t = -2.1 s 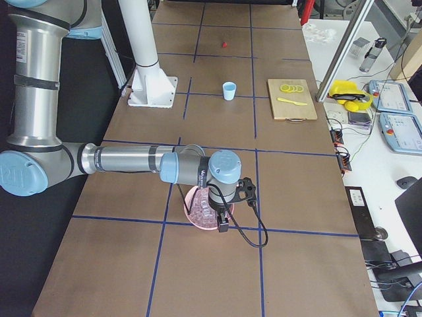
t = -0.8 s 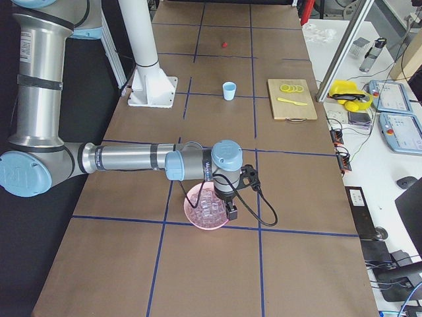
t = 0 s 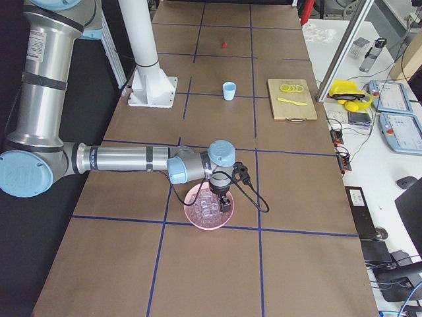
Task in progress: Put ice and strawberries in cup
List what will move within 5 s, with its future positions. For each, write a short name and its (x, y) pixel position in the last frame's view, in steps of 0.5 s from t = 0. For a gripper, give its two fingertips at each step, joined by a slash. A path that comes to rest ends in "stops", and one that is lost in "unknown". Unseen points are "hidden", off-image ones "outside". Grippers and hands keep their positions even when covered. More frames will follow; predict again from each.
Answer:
clear ice cube: (218, 210) (218, 210) (218, 210) (218, 210) (222, 207) (231, 198) (238, 170) (243, 136) (241, 109) (230, 88) (227, 83)
left gripper: (224, 211)/(217, 201) (222, 212)/(215, 202) (221, 212)/(215, 204) (220, 212)/(216, 206) (223, 209)/(220, 203) (232, 200)/(229, 195) (238, 173)/(236, 168) (243, 138)/(242, 134) (241, 111)/(240, 107) (230, 90)/(230, 86) (227, 85)/(227, 81)

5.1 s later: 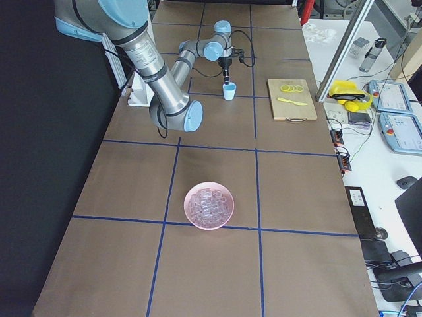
left gripper: (227, 84)/(227, 81) (227, 85)/(227, 80) (227, 87)/(227, 80) (232, 99)/(231, 90) (238, 114)/(236, 104) (241, 133)/(236, 121) (235, 163)/(222, 150) (229, 187)/(210, 174) (222, 199)/(202, 189) (219, 202)/(199, 194) (216, 205)/(198, 198)

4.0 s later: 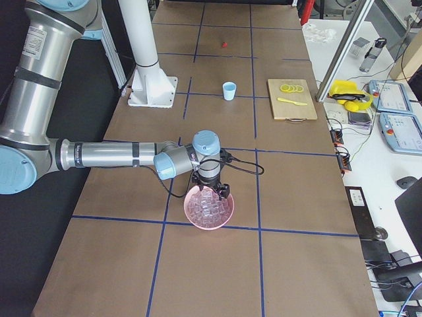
clear ice cube: (205, 205) (205, 205) (205, 205) (205, 205) (206, 201) (207, 197) (210, 191) (216, 175) (222, 156) (224, 123) (224, 90)
left gripper: (222, 199)/(201, 190) (219, 202)/(199, 194) (216, 205)/(198, 198) (214, 208)/(196, 202) (213, 204)/(199, 199) (213, 199)/(202, 196) (213, 193)/(206, 190) (219, 177)/(214, 174) (223, 157)/(222, 154) (224, 125)/(224, 121) (224, 92)/(224, 88)

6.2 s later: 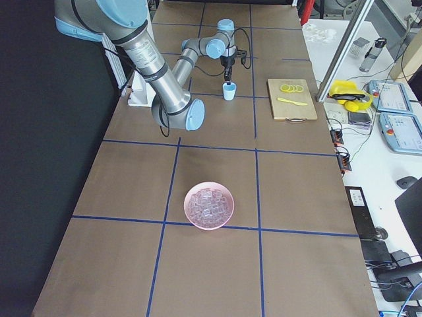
left gripper: (228, 85)/(228, 81) (230, 86)/(229, 80) (232, 95)/(231, 87) (237, 116)/(235, 107) (234, 156)/(228, 145) (224, 189)/(218, 178) (217, 208)/(211, 199) (214, 212)/(209, 204) (211, 216)/(207, 209) stops

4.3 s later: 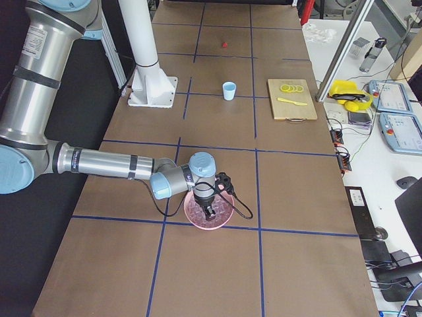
clear ice cube: (208, 215) (209, 213) (209, 210) (217, 196) (229, 165) (236, 123) (234, 96) (230, 85) (226, 82) hidden hidden
left gripper: (210, 219)/(206, 212) (210, 216)/(207, 210) (210, 213)/(207, 207) (218, 198)/(215, 194) (230, 167)/(228, 162) (236, 125)/(235, 120) (234, 97)/(234, 93) (230, 87)/(230, 83) (226, 83)/(226, 80) (227, 84)/(227, 79) (232, 90)/(232, 83)

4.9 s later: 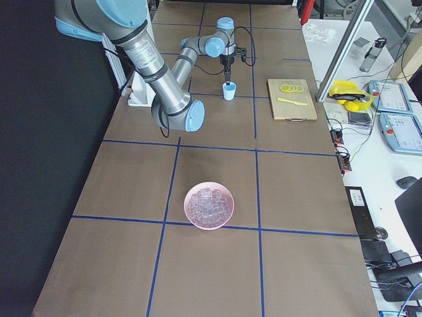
left gripper: (228, 85)/(228, 78) (243, 103)/(242, 94) (256, 122)/(255, 112) (256, 171)/(252, 159) (221, 217)/(219, 203) (204, 235)/(203, 221) (203, 233)/(202, 219) (202, 231)/(201, 217) stops
right gripper: outside outside outside outside outside outside outside (228, 19)/(228, 15) (227, 26)/(227, 22) (226, 36)/(226, 31) (224, 45)/(225, 40)

